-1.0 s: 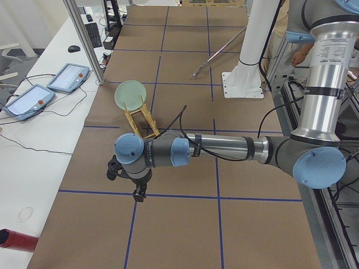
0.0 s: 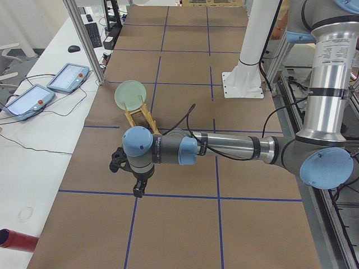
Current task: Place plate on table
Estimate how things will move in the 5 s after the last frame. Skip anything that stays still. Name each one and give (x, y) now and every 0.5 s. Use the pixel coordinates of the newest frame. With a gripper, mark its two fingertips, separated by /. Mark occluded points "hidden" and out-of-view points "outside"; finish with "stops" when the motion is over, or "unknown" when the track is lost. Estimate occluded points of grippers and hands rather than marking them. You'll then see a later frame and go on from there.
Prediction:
pale green plate: (130, 95) (130, 95) (130, 95) (130, 95) (130, 95) (130, 95) (135, 89) (145, 76) (161, 79) (183, 95) (191, 102)
black robot gripper: (137, 197)/(139, 194) (133, 173)/(135, 170) (125, 134)/(127, 131) (122, 105)/(125, 103) (126, 94)/(128, 92) (129, 92)/(130, 90) (135, 83)/(136, 80) (144, 66)/(146, 64) (159, 68)/(161, 66) (178, 87)/(179, 84) (179, 91)/(179, 88)

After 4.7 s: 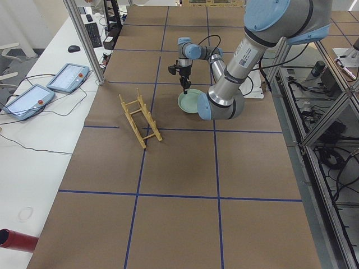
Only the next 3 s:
black robot gripper: (186, 94)/(186, 91) (174, 89)/(175, 86) (163, 84)/(164, 81) (152, 122)/(154, 119) (141, 170)/(143, 167) (140, 184)/(142, 181) (141, 192)/(143, 189)

